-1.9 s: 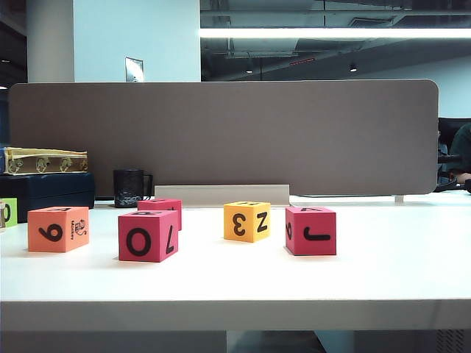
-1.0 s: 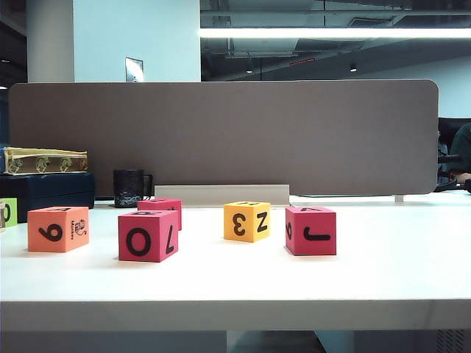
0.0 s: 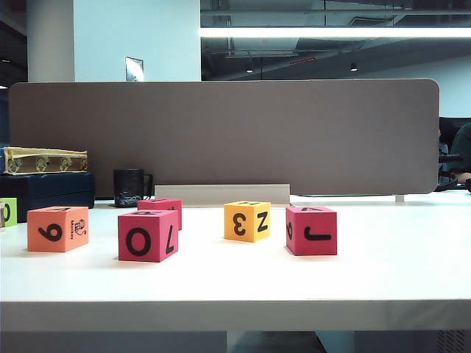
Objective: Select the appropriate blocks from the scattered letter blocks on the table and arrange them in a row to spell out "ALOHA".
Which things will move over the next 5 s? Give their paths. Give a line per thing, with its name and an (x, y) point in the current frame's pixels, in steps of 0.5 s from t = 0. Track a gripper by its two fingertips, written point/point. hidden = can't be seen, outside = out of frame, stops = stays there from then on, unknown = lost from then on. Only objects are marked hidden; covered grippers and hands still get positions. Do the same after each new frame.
pink block with letters L and T: (160, 216) (160, 216) (160, 216) (160, 216) (160, 216) (160, 216) (160, 216) (154, 217) (139, 214) (122, 212) (119, 224)
robot's left gripper: outside outside (33, 54)/(34, 54) (103, 82)/(104, 81) (134, 154)/(157, 147) (133, 188)/(167, 187) (139, 208)/(170, 210) (147, 214)/(169, 216) (122, 206)/(147, 206) (103, 214)/(132, 211) (98, 215)/(139, 210)
robot's right gripper: outside outside outside outside (273, 35)/(274, 36) (277, 46)/(278, 47) (279, 49)/(280, 50) stops

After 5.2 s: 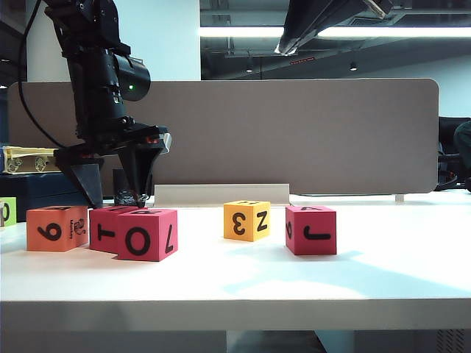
pink block with letters L and T: (118, 229) (118, 229) (119, 229) (119, 229) (119, 229) (119, 229) (118, 229) (110, 229) stops
pink block with letter O: (148, 235) (148, 235) (148, 235) (148, 235) (148, 235) (149, 235) (154, 234) (155, 223) (156, 224) (160, 227) (160, 227)
robot's left gripper: (101, 214)/(141, 209) (125, 158)/(152, 153) (169, 146)/(171, 146) (160, 193)/(161, 193) (164, 195)/(165, 195) (161, 214)/(162, 214) (167, 223)/(168, 223) (172, 225)/(173, 225) (178, 215)/(179, 215) (209, 156)/(211, 156) (215, 175)/(247, 171)
robot's right gripper: (282, 51)/(283, 51) (282, 51)/(283, 51) (287, 39)/(288, 40) outside outside outside outside (312, 1)/(313, 2) (308, 16)/(309, 16) (308, 22)/(309, 23) (311, 41)/(312, 42)

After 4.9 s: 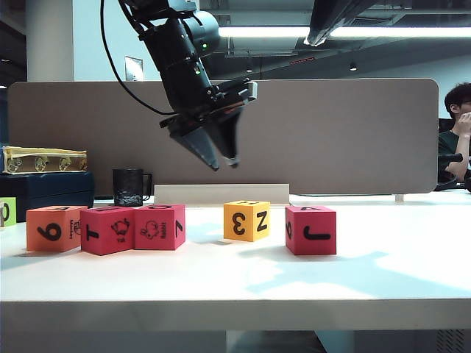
yellow letter block: (247, 221) (247, 221) (244, 219) (249, 221) (249, 221) (249, 221) (249, 221) (249, 221) (245, 216) (238, 205) (228, 196)
robot's left gripper: (218, 170)/(237, 168) (236, 200)/(270, 197) (237, 202)/(272, 204) (249, 196)/(284, 198) (235, 188)/(270, 193) (230, 187)/(277, 189) (233, 203)/(273, 204) (235, 210)/(269, 211) (233, 212)/(263, 213) (222, 213)/(252, 215) (214, 186)/(241, 188)
robot's right gripper: (311, 41)/(312, 42) (312, 41)/(313, 41) (315, 43)/(316, 43) (311, 40)/(313, 41) (312, 40)/(313, 41) (315, 28)/(316, 28) stops

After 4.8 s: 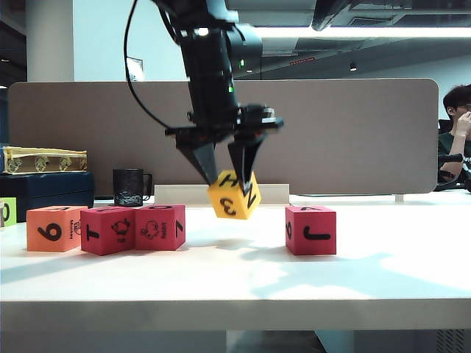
yellow letter block: (234, 194) (218, 199) (210, 210) (216, 225) (222, 228) stops
robot's left gripper: (219, 191)/(245, 193) (195, 195)/(222, 197) (196, 199)/(224, 201) (199, 214)/(228, 216) (200, 210)/(243, 213) (182, 141)/(223, 150) (126, 83)/(130, 83) (63, 114)/(68, 114) (34, 199)/(36, 199) (26, 204)/(28, 204) (26, 220)/(27, 220)
robot's right gripper: (316, 28)/(317, 29) (316, 28)/(317, 29) (315, 28)/(316, 29) (318, 30)/(319, 31) (318, 30)/(319, 31) (336, 40)/(337, 40) (336, 89)/(338, 89) (352, 141)/(353, 141) (349, 196)/(350, 196) (362, 203)/(363, 203) (356, 218)/(357, 218)

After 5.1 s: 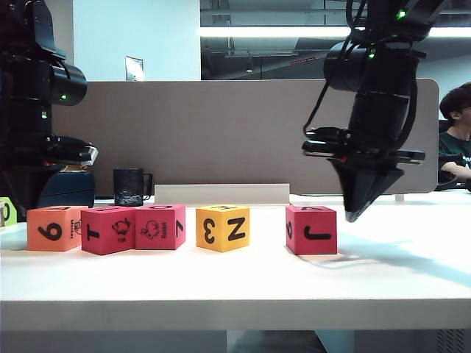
orange letter block: (57, 229) (70, 229) (84, 230) (91, 231) (91, 231) (91, 231) (91, 231) (86, 230) (78, 230) (71, 229) (62, 228)
pink block with letters L and T: (108, 230) (115, 231) (125, 232) (131, 233) (131, 233) (131, 233) (131, 233) (127, 231) (120, 230) (113, 228) (107, 225)
pink block with letter O: (160, 227) (165, 227) (171, 227) (174, 227) (174, 227) (174, 227) (174, 227) (174, 227) (174, 227) (176, 227) (178, 227)
robot's left gripper: (27, 222)/(28, 222) (47, 224)/(48, 224) (69, 224)/(70, 224) (65, 203)/(66, 203) (108, 178)/(109, 177) (155, 186)/(156, 186) (162, 218)/(164, 218) (150, 227)/(152, 227) (146, 222)/(147, 222) (143, 215)/(144, 215) (137, 204)/(145, 208)
robot's right gripper: (349, 221)/(351, 221) (340, 223)/(341, 223) (337, 223)/(338, 223) (331, 221)/(333, 221) (308, 112)/(309, 113) (306, 68)/(307, 68) stops

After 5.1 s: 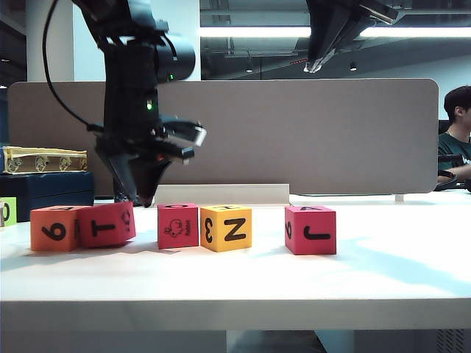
pink block with letter O: (178, 227) (178, 227) (178, 227) (178, 227) (178, 227) (178, 227) (178, 227) (174, 226) (169, 226) (164, 225) (154, 224)
robot's left gripper: (135, 200)/(148, 206) (165, 192)/(187, 192) (165, 193)/(197, 195) (162, 195)/(196, 195) (159, 197)/(197, 194) (164, 201)/(205, 192) (154, 216)/(202, 210) (156, 216)/(200, 211) (153, 216)/(188, 214) (144, 215)/(179, 217) (132, 213)/(167, 217)
robot's right gripper: (310, 69)/(311, 70) (309, 69)/(311, 69) (309, 69)/(311, 69) (309, 69)/(311, 69) (309, 69)/(310, 69) (284, 21)/(285, 21) outside outside stops

